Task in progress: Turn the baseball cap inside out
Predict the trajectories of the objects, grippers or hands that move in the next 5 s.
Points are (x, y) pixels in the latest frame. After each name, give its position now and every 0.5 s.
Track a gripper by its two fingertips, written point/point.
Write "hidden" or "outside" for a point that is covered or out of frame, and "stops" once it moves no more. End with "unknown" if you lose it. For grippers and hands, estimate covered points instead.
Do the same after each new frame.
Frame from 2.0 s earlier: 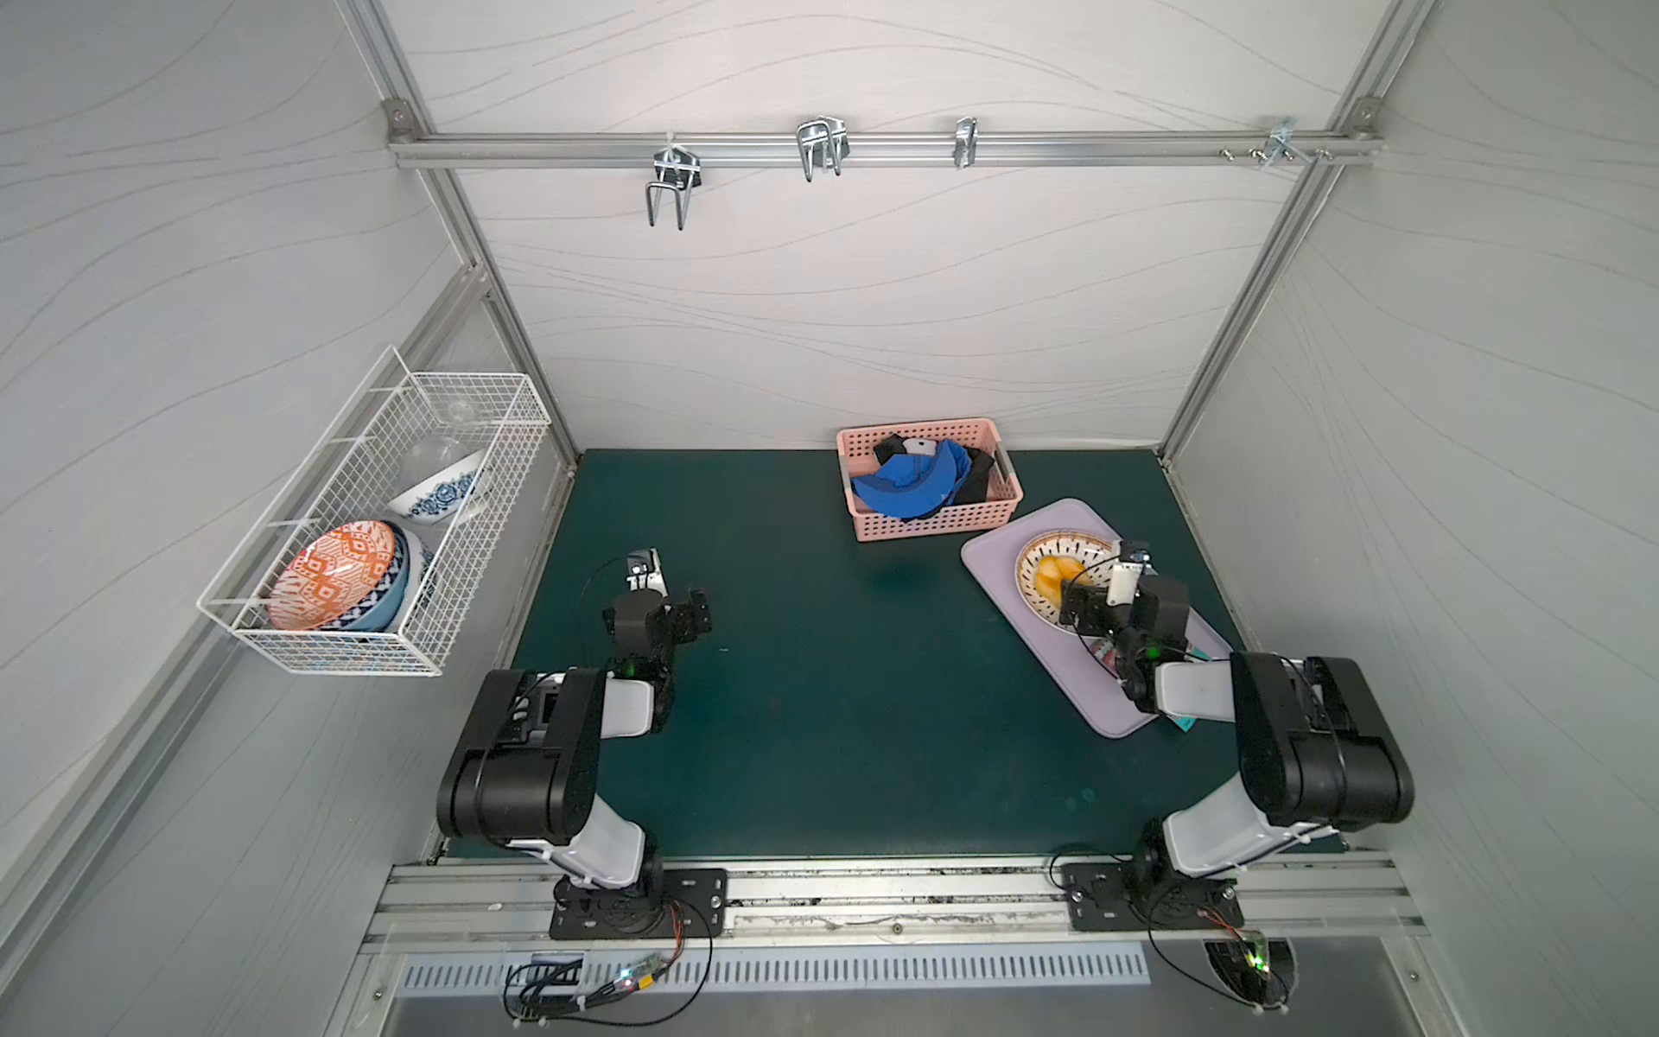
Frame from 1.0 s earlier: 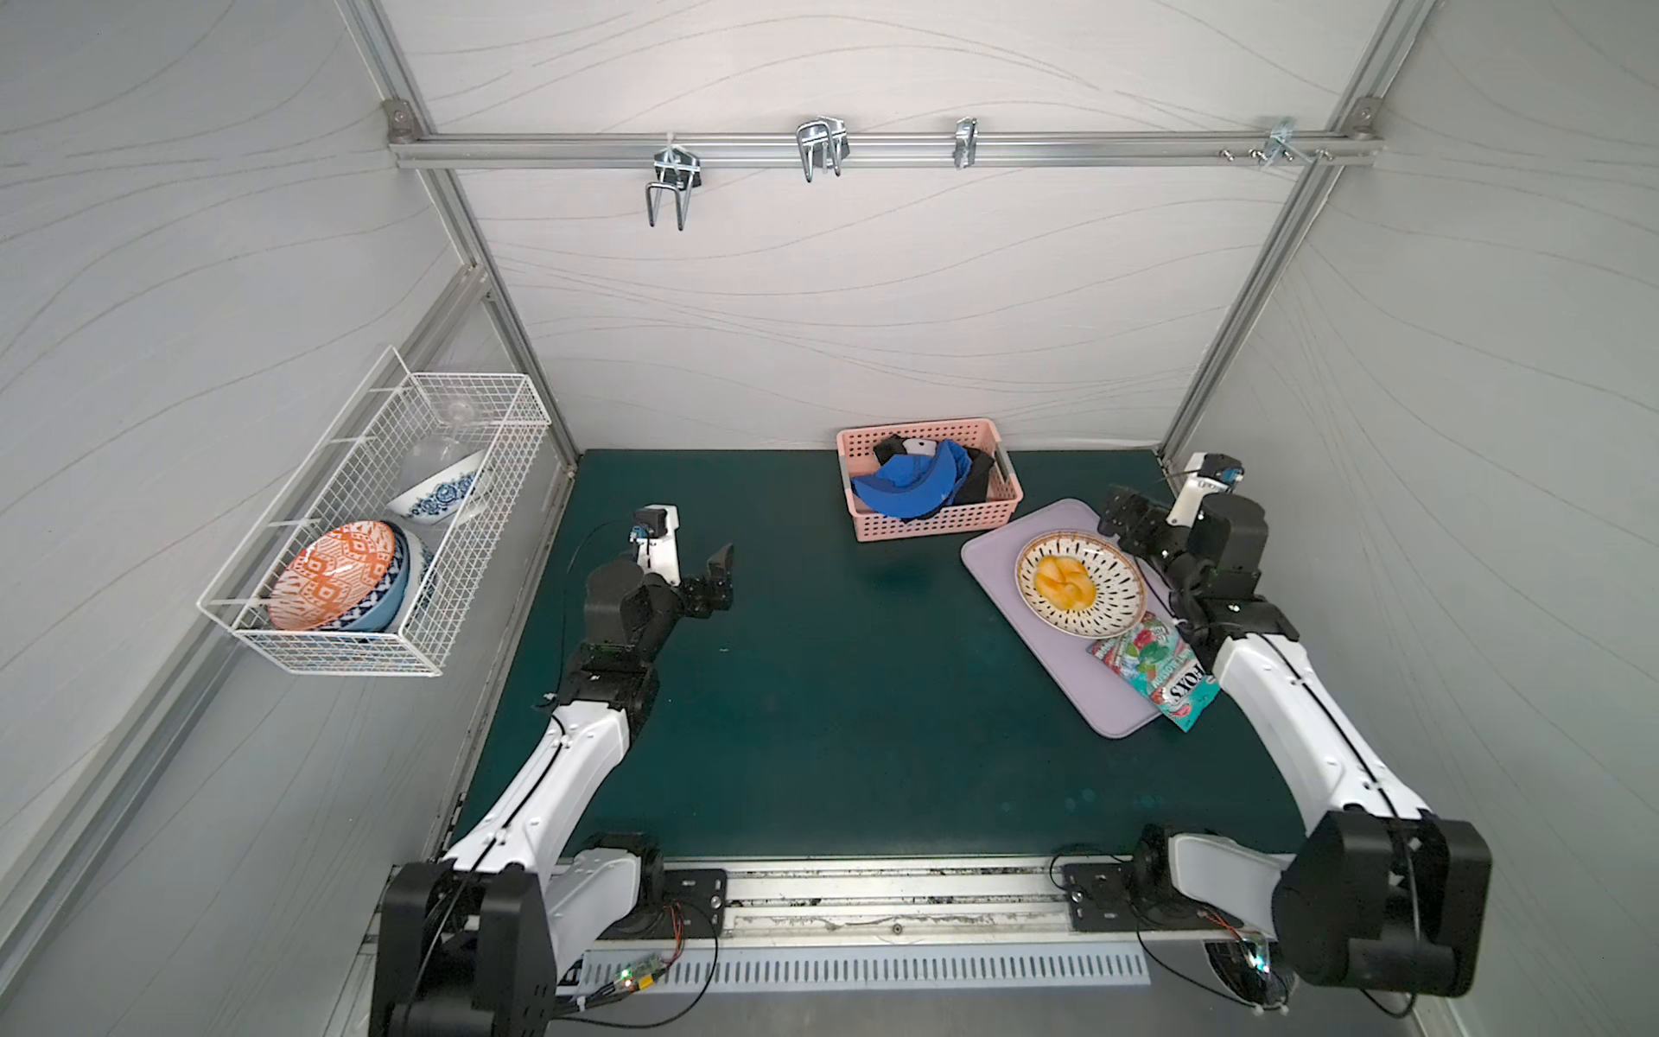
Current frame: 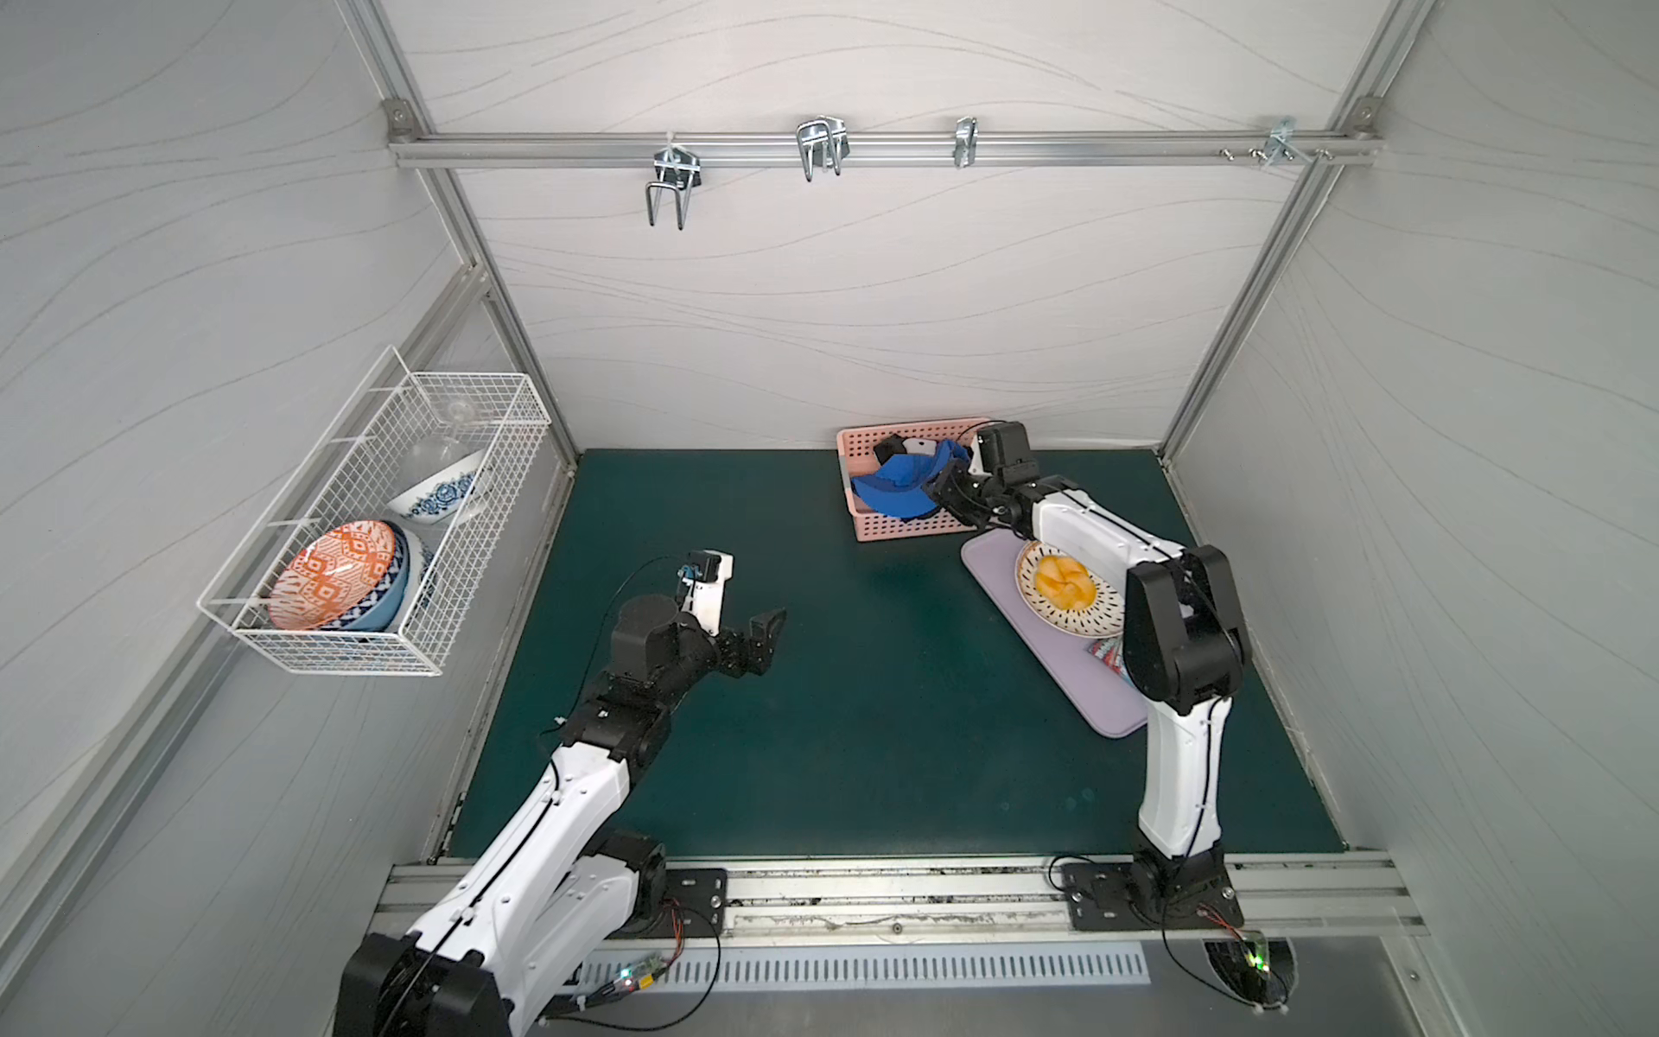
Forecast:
blue baseball cap: (910, 480) (905, 472) (913, 448) (919, 457) (925, 492) (906, 536) (854, 568) (860, 565) (881, 564) (895, 565) (912, 548)
robot's left gripper: (731, 594)/(786, 615) (731, 596)/(786, 617) (763, 563)/(815, 602) (891, 475)/(926, 547) (913, 501)/(924, 554) (900, 557)/(900, 560) (847, 540)/(850, 542) (838, 527)/(840, 528) (842, 511)/(843, 512) (828, 528)/(829, 528) (783, 587)/(817, 562)
robot's right gripper: (927, 484)/(943, 497) (936, 477)/(936, 477) (948, 453)/(949, 454) (973, 438)/(973, 439) (957, 508)/(958, 509) (949, 509)/(972, 540) (966, 531)/(997, 557) (932, 559)/(955, 574) (918, 572)/(921, 576) (936, 533)/(936, 533) (937, 474)/(936, 474)

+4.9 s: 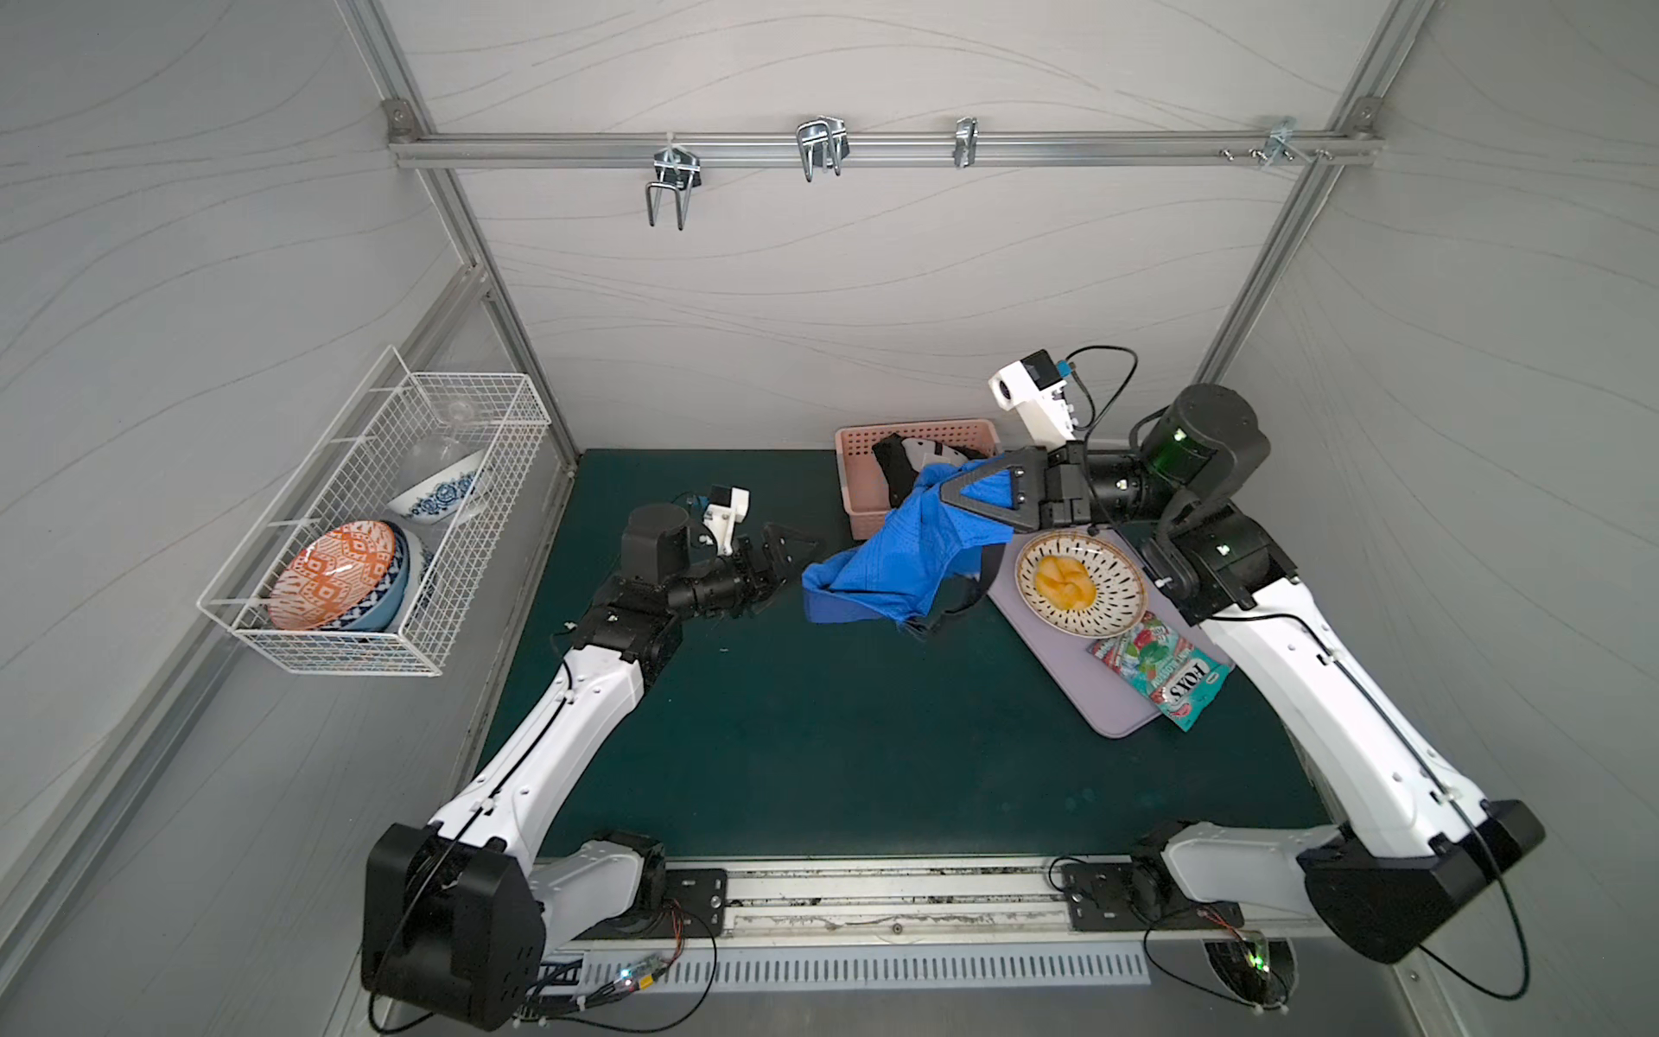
blue baseball cap: (912, 552) (912, 535) (925, 552) (914, 549) (920, 545) (925, 548) (904, 580) (864, 550) (859, 555) (842, 558) (840, 565)
robot's left gripper: (802, 569)/(827, 546) (746, 571)/(792, 587) (821, 578)/(841, 626) (851, 586)/(863, 627) (875, 599)/(881, 627) (892, 612)/(893, 615) (849, 498)/(851, 499) (837, 463)/(839, 464) (830, 480)/(831, 482) stops
robot's right gripper: (940, 488)/(940, 488) (924, 477)/(924, 478) (912, 480)/(912, 480) (910, 484)/(910, 484) (909, 479)/(909, 479) (908, 489)/(908, 489) (944, 537)/(944, 537) (951, 520)/(966, 564) (908, 601)/(958, 570) (855, 602)/(911, 545) (850, 595)/(901, 536)

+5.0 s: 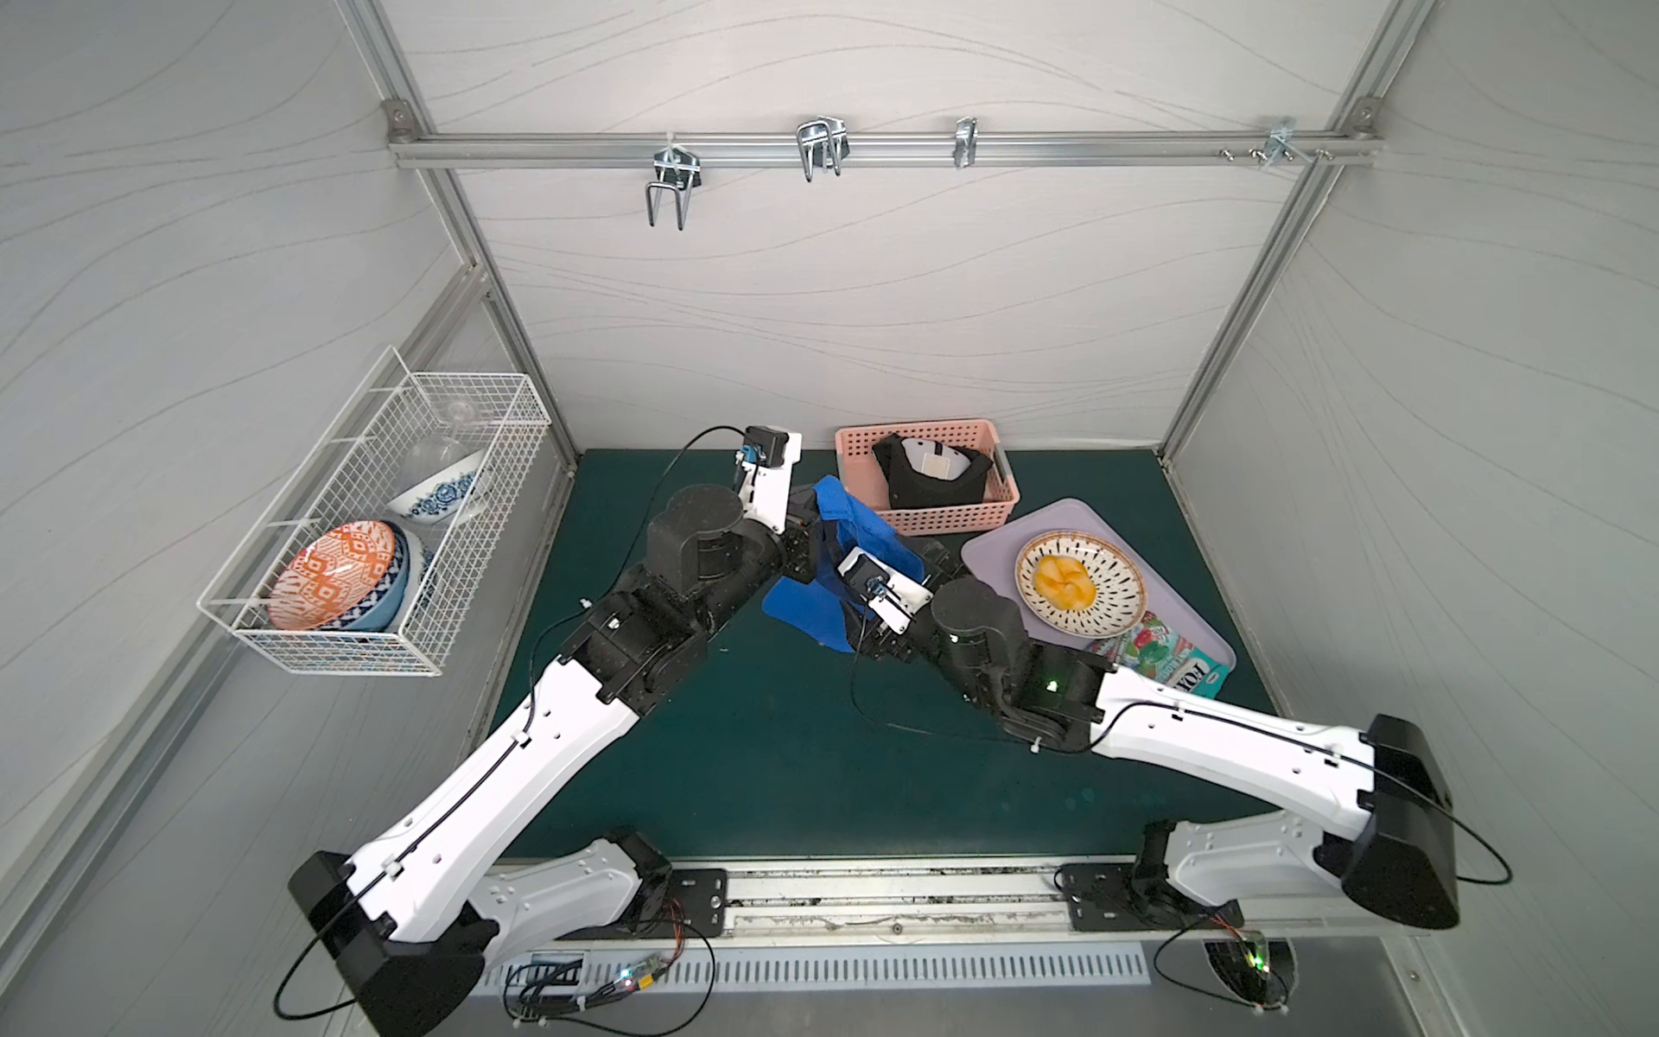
blue baseball cap: (840, 565) (857, 559) (953, 545) (934, 536) (972, 542) (976, 540) (954, 531) (895, 510) (860, 568) (897, 626) (863, 601)
robot's left gripper: (820, 490)/(822, 490) (810, 506)/(811, 507) (784, 563)/(835, 589) (862, 593)/(900, 636) (889, 590)/(928, 627) (922, 599)/(941, 617) (913, 576)/(916, 578) (850, 549)/(852, 550) (785, 551)/(788, 552) (862, 617)/(864, 619) (794, 578)/(796, 580)
robot's right gripper: (850, 595)/(901, 536) (910, 519)/(910, 519) (980, 457)/(980, 457) (998, 440)/(998, 440) (999, 438)/(999, 438) (1004, 436)/(1004, 436) (1011, 451)/(1011, 451) (977, 519)/(1028, 517) (977, 600)/(1030, 590) (1002, 598)/(1053, 608) (988, 604)/(1038, 612)

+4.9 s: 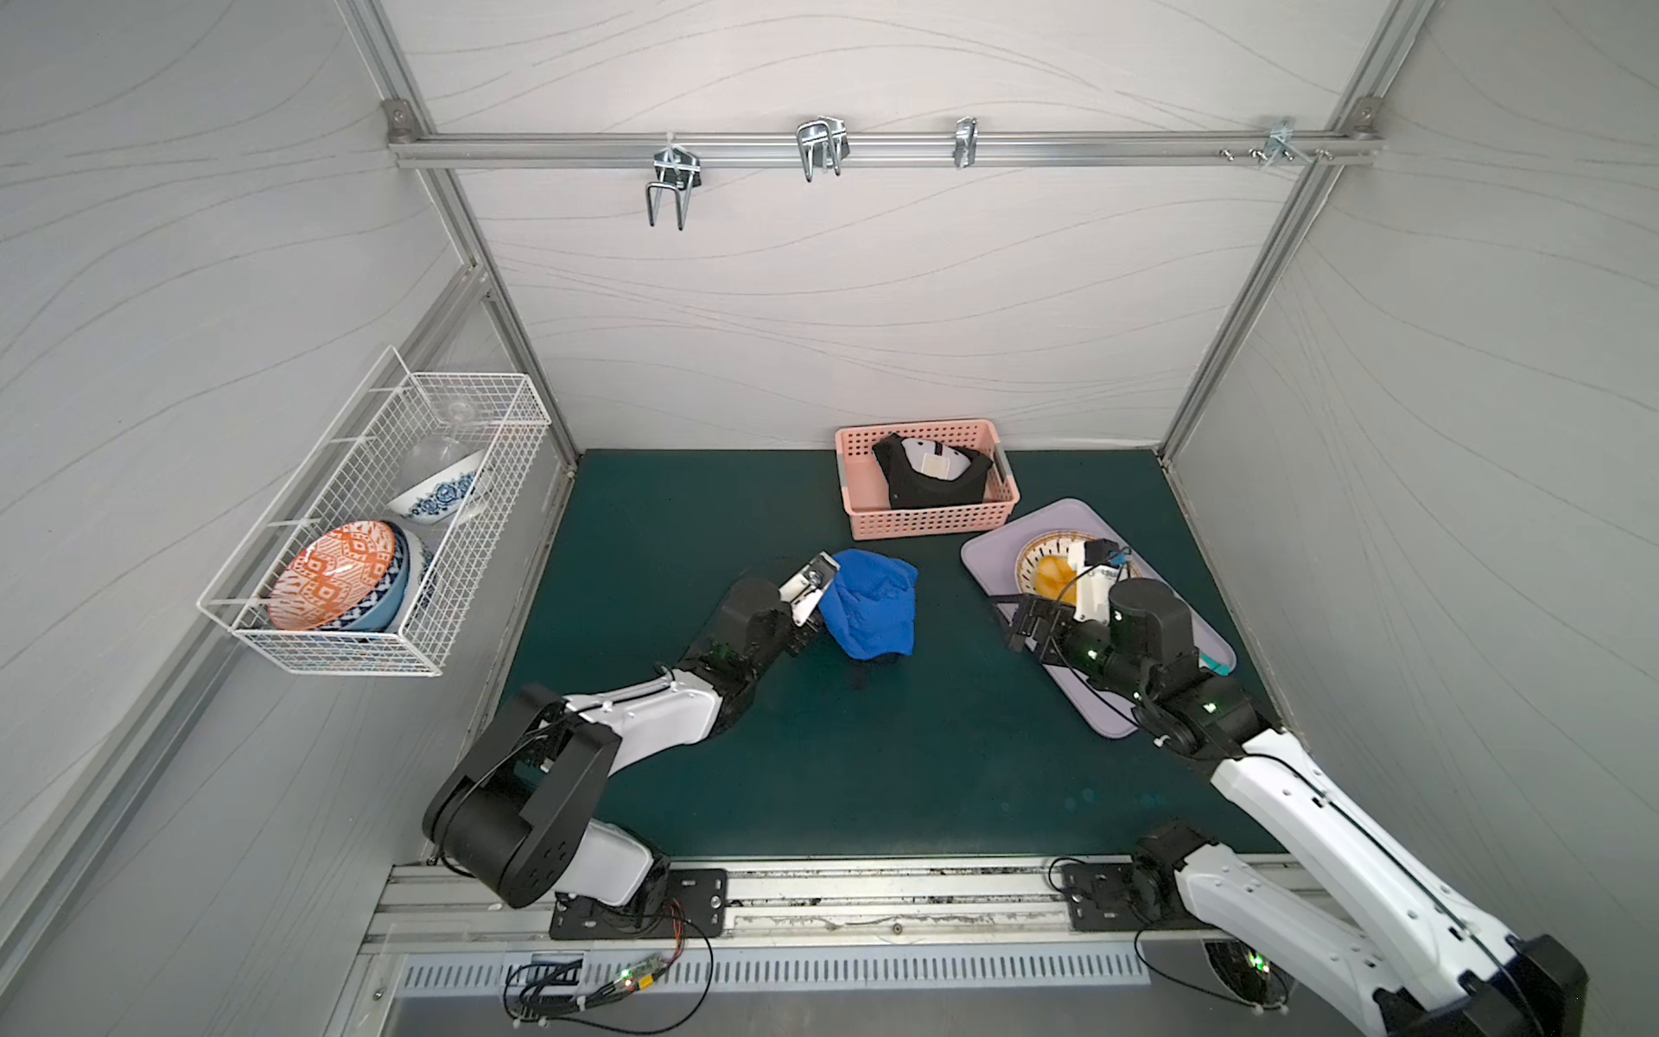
blue baseball cap: (868, 601) (844, 599) (825, 634) (806, 671) (826, 651) (845, 630) (854, 652) (852, 658) (843, 653) (844, 632) (851, 619)
robot's left gripper: (813, 584)/(815, 586) (784, 580)/(786, 582) (724, 608)/(755, 659) (707, 643)/(734, 702) (714, 651)/(738, 710) (715, 656)/(737, 716) (779, 589)/(813, 632) (853, 633)/(888, 673) (860, 655)/(885, 679) (869, 639)/(870, 640) (858, 585)/(860, 585)
robot's right gripper: (993, 601)/(1043, 610) (972, 623)/(1021, 626) (913, 650)/(961, 641) (885, 657)/(921, 643) (851, 666)/(861, 663) (895, 590)/(895, 590) (901, 622)/(923, 623) (925, 655)/(955, 661) (906, 662)/(926, 668) (916, 657)/(916, 657) (941, 621)/(979, 627)

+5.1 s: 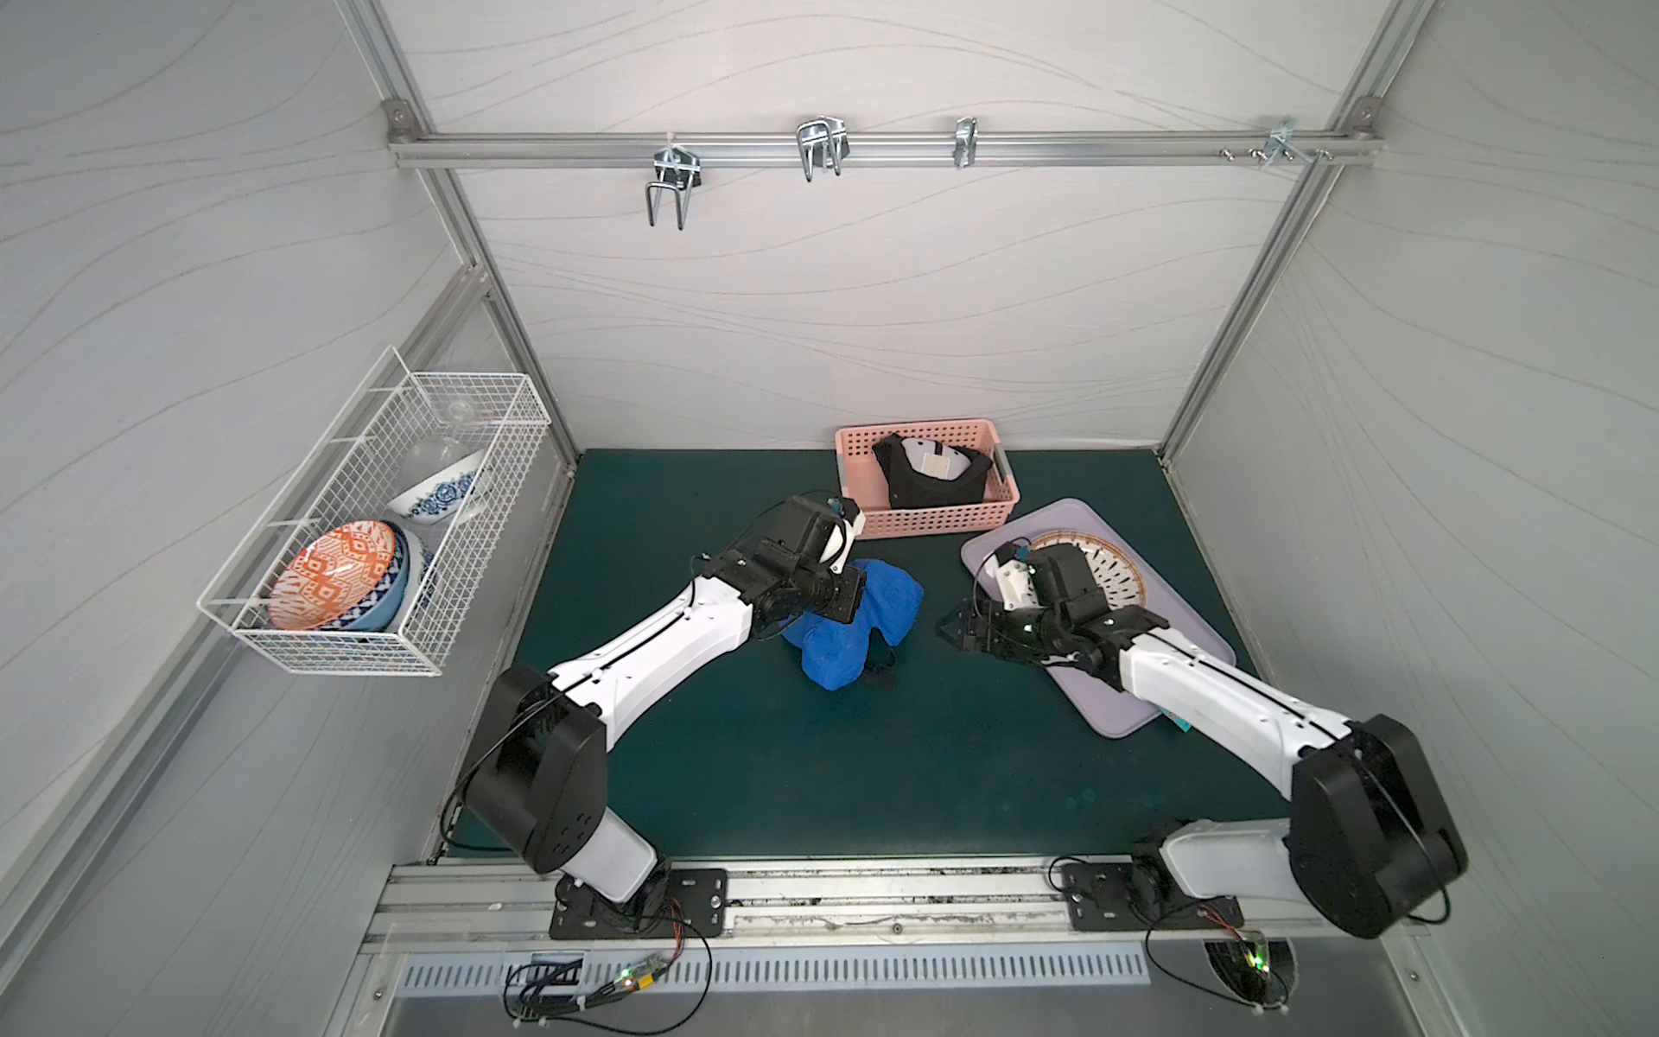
blue baseball cap: (853, 620) (855, 622) (873, 637) (868, 636) (863, 633) (876, 633) (884, 635) (886, 631) (877, 622) stops
robot's left gripper: (859, 589)/(861, 590) (869, 595)/(870, 596) (878, 600)/(915, 604) (816, 621)/(854, 631) (777, 623)/(820, 620) (769, 609)/(811, 601) (809, 604)/(823, 598) (816, 597)/(817, 596) (798, 598)/(799, 597) stops
robot's right gripper: (939, 628)/(977, 635) (910, 652)/(952, 660) (962, 631)/(1006, 642) (890, 630)/(932, 635) (880, 632)/(888, 634) (919, 633)/(919, 633) (923, 632)/(923, 632) (972, 629)/(979, 630) (915, 593)/(952, 590) (894, 592)/(926, 584) (900, 589)/(900, 589)

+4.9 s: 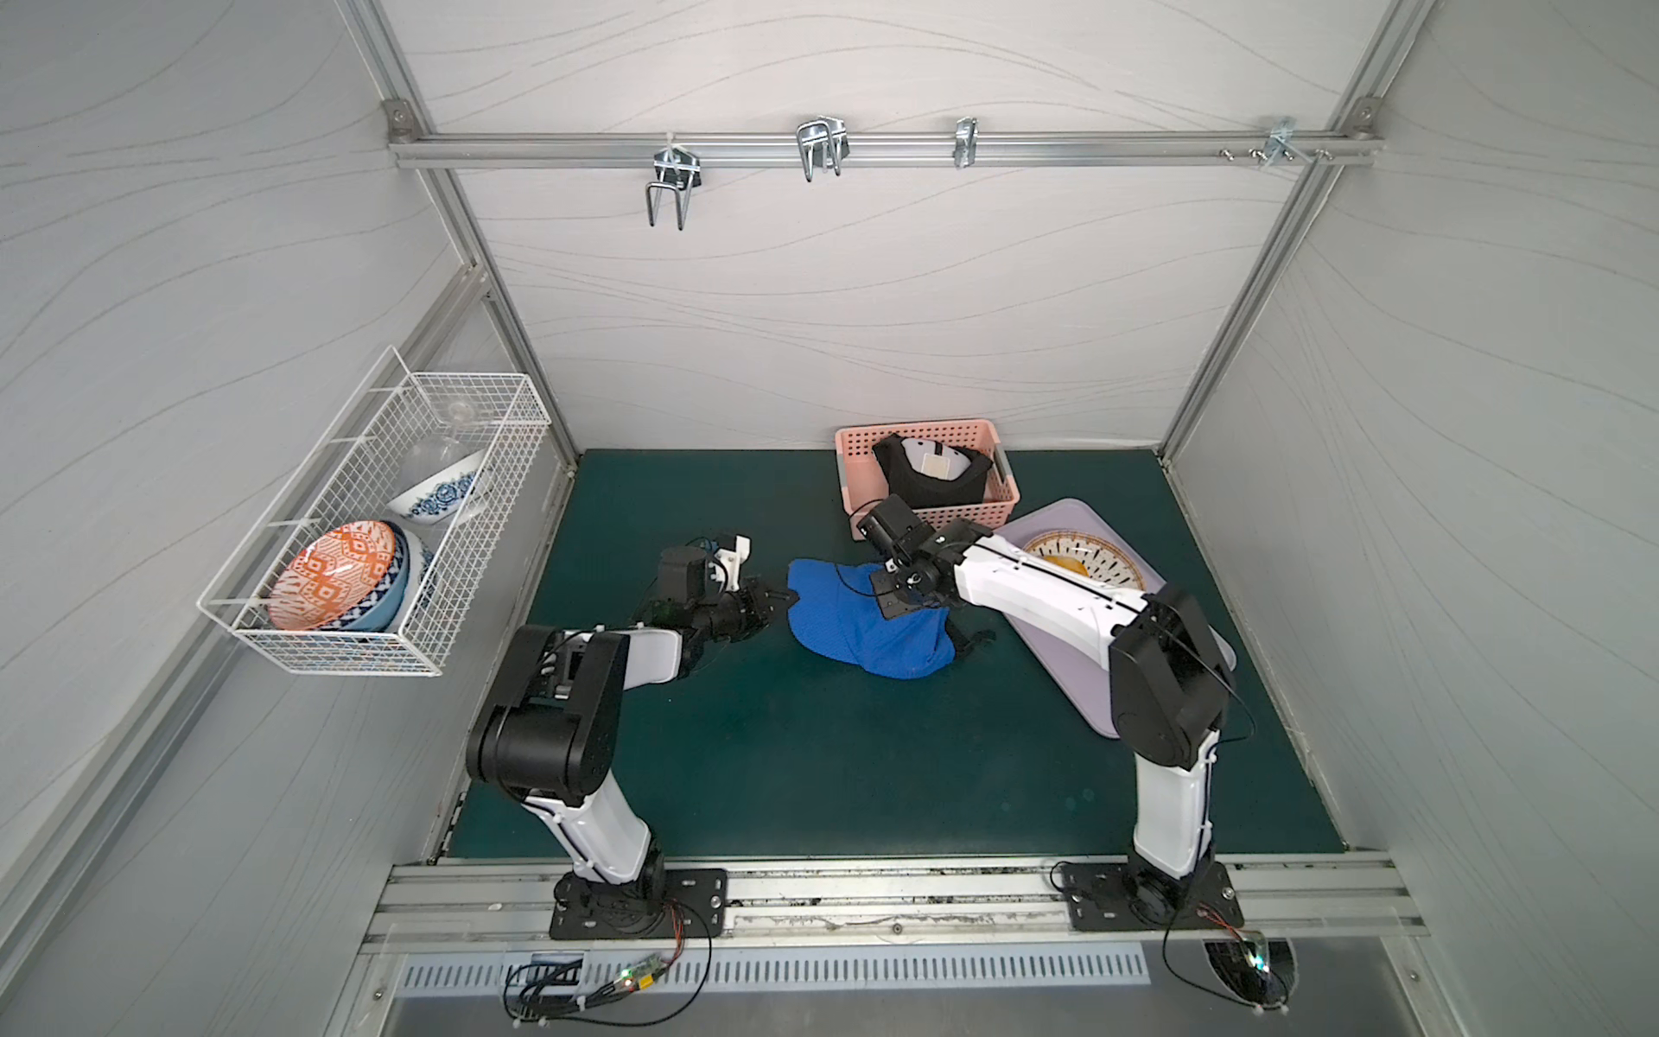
black baseball cap: (933, 472) (933, 472) (933, 472) (933, 472) (933, 472) (933, 472) (932, 472) (931, 470) (931, 445) (941, 402) (929, 536)
robot's left gripper: (796, 598)/(798, 598) (796, 599)/(797, 599) (800, 587)/(801, 586) (757, 591)/(792, 574) (735, 563)/(785, 569) (753, 609)/(806, 626) (751, 624)/(803, 638) (750, 629)/(803, 643) (744, 615)/(799, 631) (743, 520)/(803, 545) (814, 477)/(857, 532)
robot's right gripper: (903, 591)/(903, 591) (899, 573)/(899, 573) (935, 577)/(969, 578) (984, 590)/(1027, 601) (991, 493)/(1043, 507) (932, 455)/(977, 462) (879, 455)/(924, 451) (901, 451)/(917, 449) (916, 432)/(917, 432) (948, 363)/(950, 362) (942, 487)/(943, 487)

